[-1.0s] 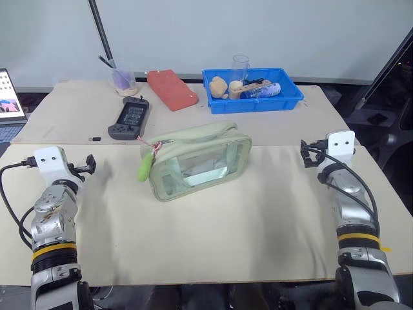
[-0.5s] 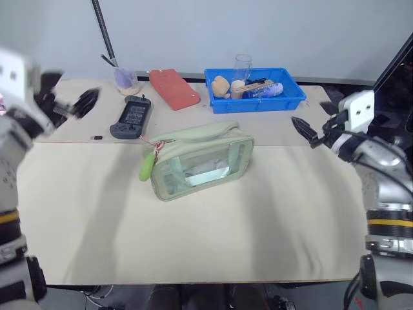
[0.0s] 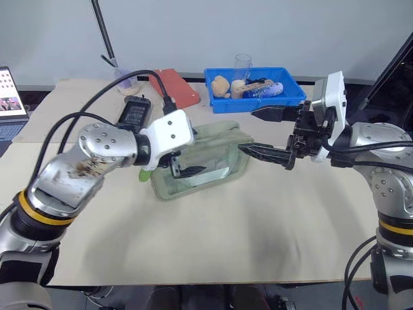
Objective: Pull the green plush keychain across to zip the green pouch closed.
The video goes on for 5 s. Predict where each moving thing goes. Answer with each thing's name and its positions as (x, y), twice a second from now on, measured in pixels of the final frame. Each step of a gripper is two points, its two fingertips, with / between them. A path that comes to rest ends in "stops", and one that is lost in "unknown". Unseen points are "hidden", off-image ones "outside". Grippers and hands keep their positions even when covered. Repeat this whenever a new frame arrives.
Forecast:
green zippered pouch: (198, 161) (209, 159) (212, 157) (212, 156) (209, 156) (207, 155) stops
green plush keychain: (146, 167) (154, 161) (152, 149) (152, 147) (150, 147) (149, 147) (152, 140) (183, 127) (188, 125) stops
left gripper: (206, 168)/(197, 132) (206, 151)/(206, 147) (206, 152)/(206, 147) (217, 164)/(221, 120) (188, 144)/(178, 110) (162, 152)/(145, 128) (153, 147)/(148, 140) (181, 137)/(179, 132) (175, 149)/(165, 118) (163, 152)/(161, 150) (163, 152)/(162, 150)
right gripper: (237, 146)/(250, 113) (240, 147)/(256, 115) (247, 156)/(259, 125) (252, 163)/(265, 133) (252, 158)/(259, 145) (249, 155)/(255, 149) (249, 154)/(255, 149) (248, 153)/(253, 148) (247, 152)/(253, 147) (246, 151)/(252, 146) (259, 149)/(270, 119)

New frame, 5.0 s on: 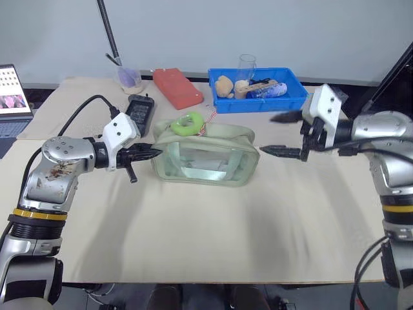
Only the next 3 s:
green plush keychain: (187, 123) (187, 123) (187, 123) (218, 134) (268, 153) (265, 168) (263, 164)
left gripper: (163, 152)/(162, 150) (163, 153)/(162, 151) (163, 153)/(162, 151) (164, 152)/(163, 150) (166, 151)/(165, 149) (151, 146)/(144, 137) (125, 138)/(108, 118)
right gripper: (259, 149)/(270, 119) (185, 135)/(198, 103) (177, 130)/(182, 120) (215, 139)/(217, 135) (270, 156)/(273, 153) (276, 156)/(284, 145) (288, 129)/(305, 105)

